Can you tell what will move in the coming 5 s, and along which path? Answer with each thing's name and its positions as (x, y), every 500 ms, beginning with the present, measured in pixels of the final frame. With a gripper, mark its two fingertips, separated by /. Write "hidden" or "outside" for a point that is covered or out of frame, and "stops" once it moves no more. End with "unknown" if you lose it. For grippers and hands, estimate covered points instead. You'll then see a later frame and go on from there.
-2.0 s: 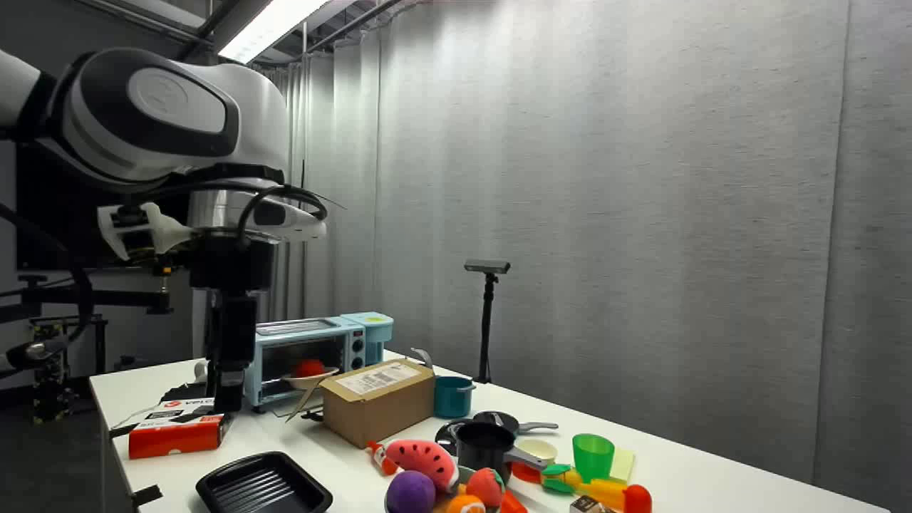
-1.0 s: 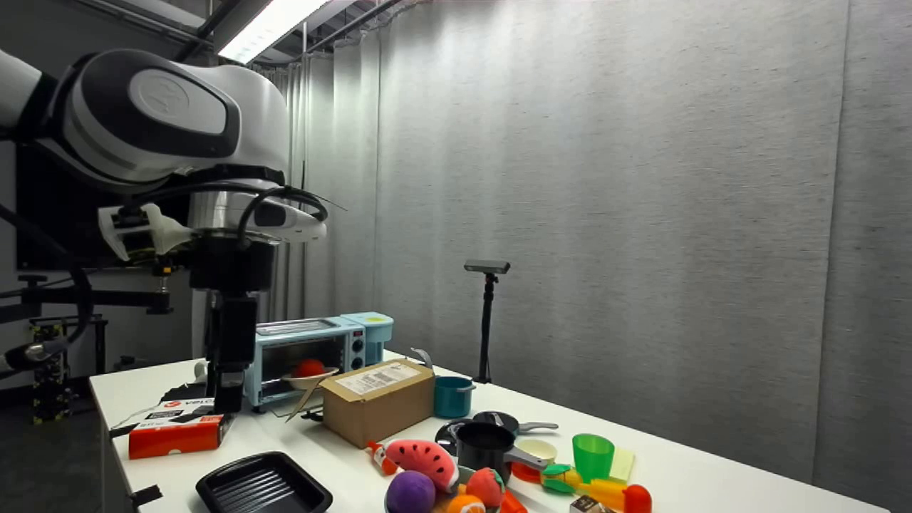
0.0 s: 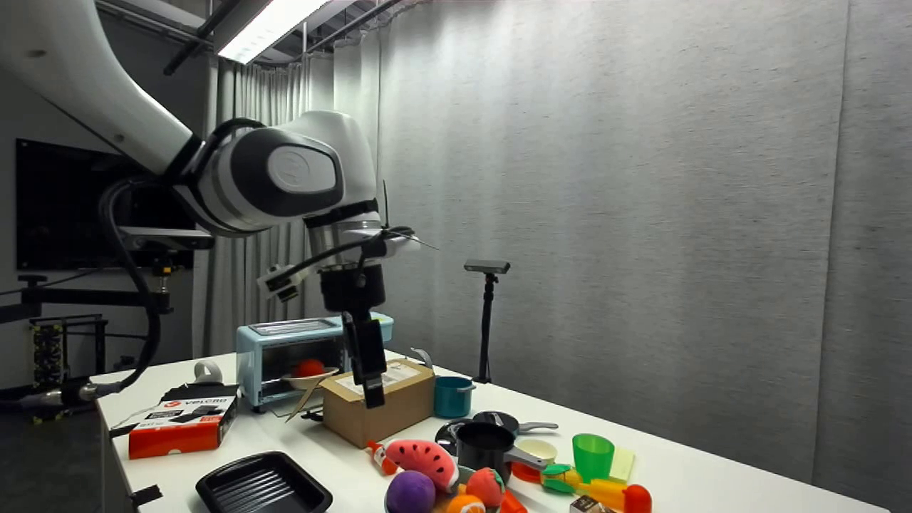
plush watermelon slice: (422, 463) (422, 463) (422, 463) (422, 463) (422, 463) (421, 462) (409, 464) (400, 467) (405, 468) stops
plush strawberry: (484, 489) (484, 489) (484, 489) (484, 489) (484, 489) (484, 489) (477, 475) (469, 460) stops
purple plush fruit: (410, 493) (410, 493) (410, 493) (410, 493) (410, 493) (410, 493) (413, 493) (421, 493) (431, 492) (441, 492) (443, 492)
plush orange: (466, 510) (466, 510) (466, 510) (466, 510) (466, 510) (466, 510) (470, 497) (475, 482) (479, 479) stops
gripper: (376, 404)/(364, 384) (402, 407)/(387, 386) (424, 400)/(412, 378) (447, 411)/(434, 384) (445, 437)/(438, 403) (443, 468)/(437, 433) (430, 469)/(425, 448) (433, 444)/(433, 443) (459, 407)/(454, 400) (440, 433)/(418, 412) (442, 458)/(412, 433)

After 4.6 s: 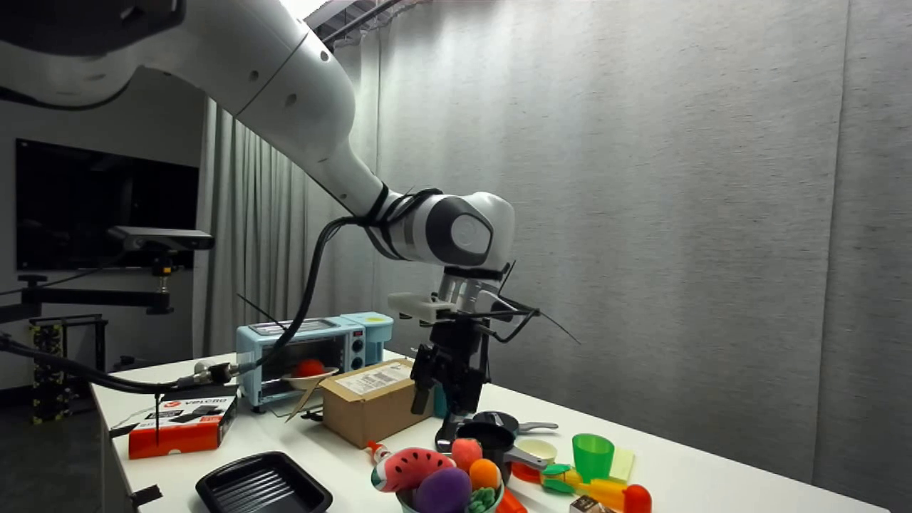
plush watermelon slice: (412, 470) (412, 470) (412, 470) (430, 437) (447, 403) (467, 373) (491, 360) (505, 358) (499, 382) (490, 397) (486, 414)
gripper: (446, 439)/(419, 417) (437, 461)/(408, 436) (430, 471)/(402, 445) (428, 472)/(409, 454) (428, 455)/(425, 453) (474, 357)/(472, 356) (507, 346)/(505, 345) (507, 348)/(505, 347) (500, 378)/(498, 377) (489, 395)/(487, 394) (490, 408)/(484, 404)

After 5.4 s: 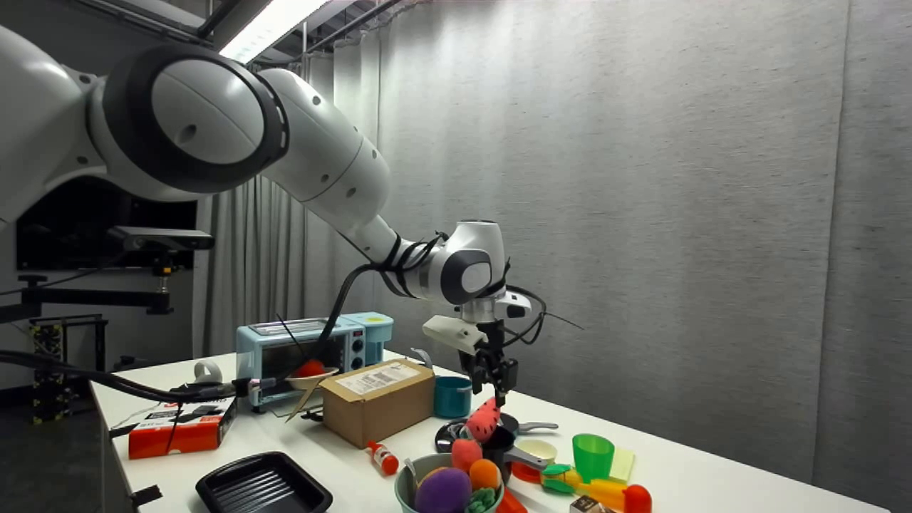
plush watermelon slice: (483, 422) (485, 422) (487, 423) (487, 424) (489, 426) (492, 430) (511, 421) (513, 410) (501, 416) (491, 422) (489, 425)
gripper: (500, 406)/(479, 394) (495, 397)/(462, 382) (499, 392)/(464, 380) (493, 411)/(473, 403) (505, 424)/(470, 411) (502, 436)/(479, 427) (509, 426)/(506, 424) (512, 411)/(510, 410) (501, 419)/(498, 418) (487, 426)/(472, 422) (490, 420)/(460, 411)

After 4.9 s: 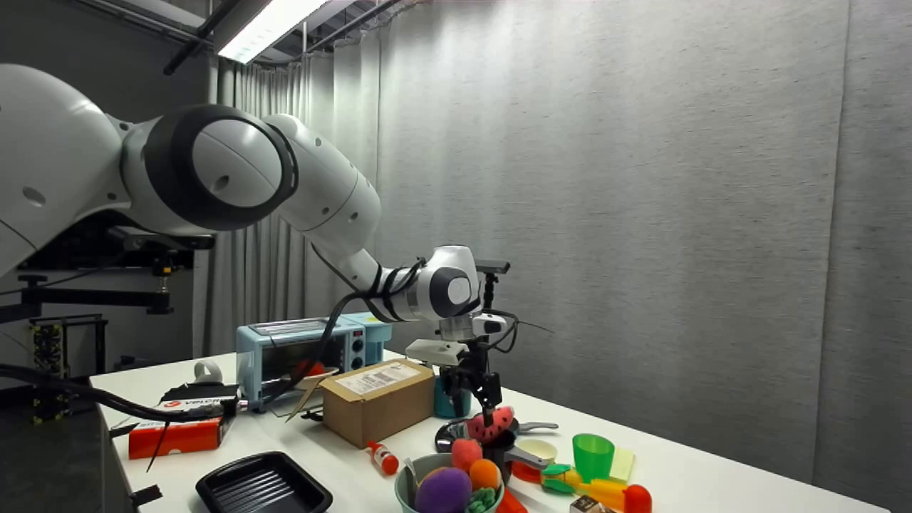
plush watermelon slice: (489, 425) (489, 425) (489, 425) (489, 430) (485, 442) stops
gripper: (489, 425)/(461, 417) (492, 410)/(470, 402) (492, 415)/(487, 412) (487, 430)/(487, 430) (484, 445)/(484, 445) (485, 448)/(485, 447) (493, 391)/(493, 390) (470, 353)/(469, 353) (465, 375)/(464, 375) (484, 414)/(469, 408) (484, 420)/(460, 398)

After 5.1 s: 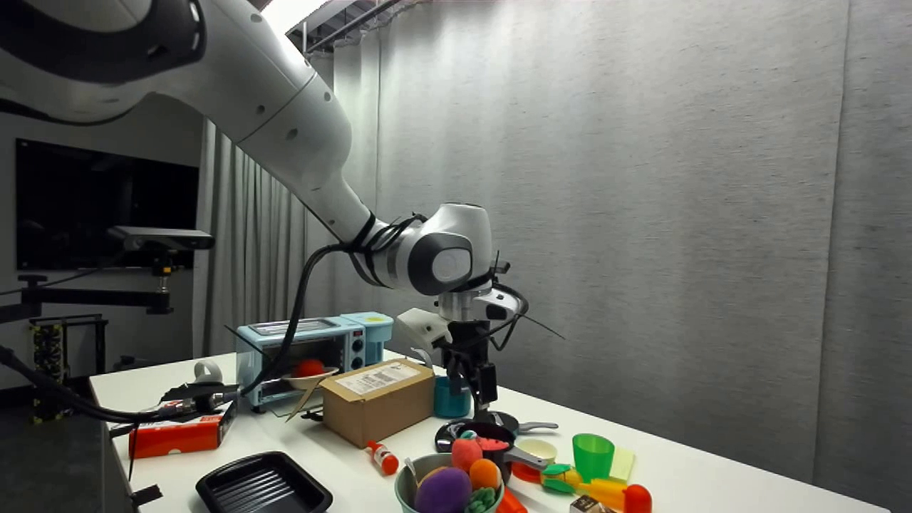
gripper: (481, 420)/(457, 397) (488, 438)/(461, 417) (496, 445)/(466, 427) (477, 431)/(450, 414) (502, 435)/(467, 424) (523, 430)/(482, 423) (523, 431)/(482, 425) (523, 431)/(482, 425) (517, 438)/(477, 430) (498, 449)/(458, 438) (478, 467)/(457, 461)

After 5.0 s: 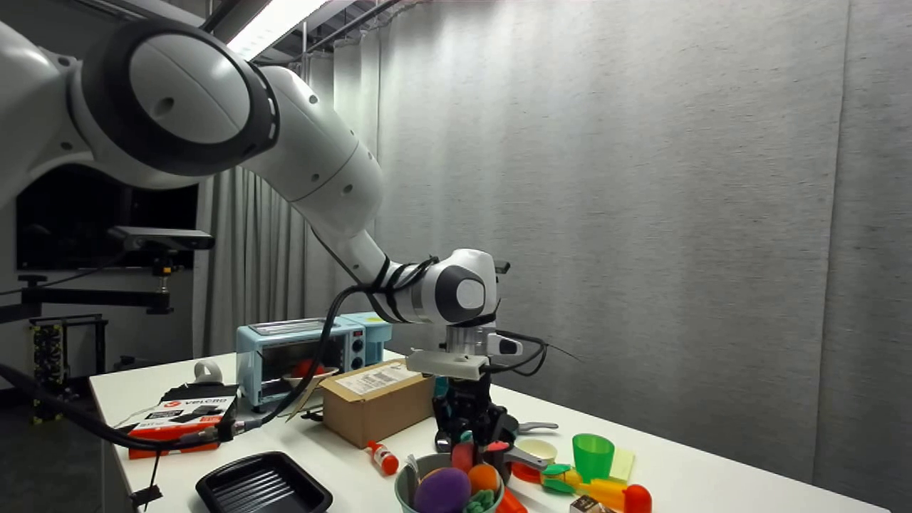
plush strawberry: (463, 460) (437, 444) (410, 427) (409, 430) (408, 439) (349, 435) (299, 447) (274, 469) (269, 490) stops
gripper: (478, 467)/(457, 461) (448, 451)/(440, 449) (417, 432)/(408, 431) (415, 435)/(406, 434) (416, 443)/(407, 443) (353, 436)/(345, 435) (302, 451)/(293, 450) (284, 469)/(265, 466) (348, 437)/(302, 438) (434, 425)/(382, 430) (493, 468)/(435, 463)

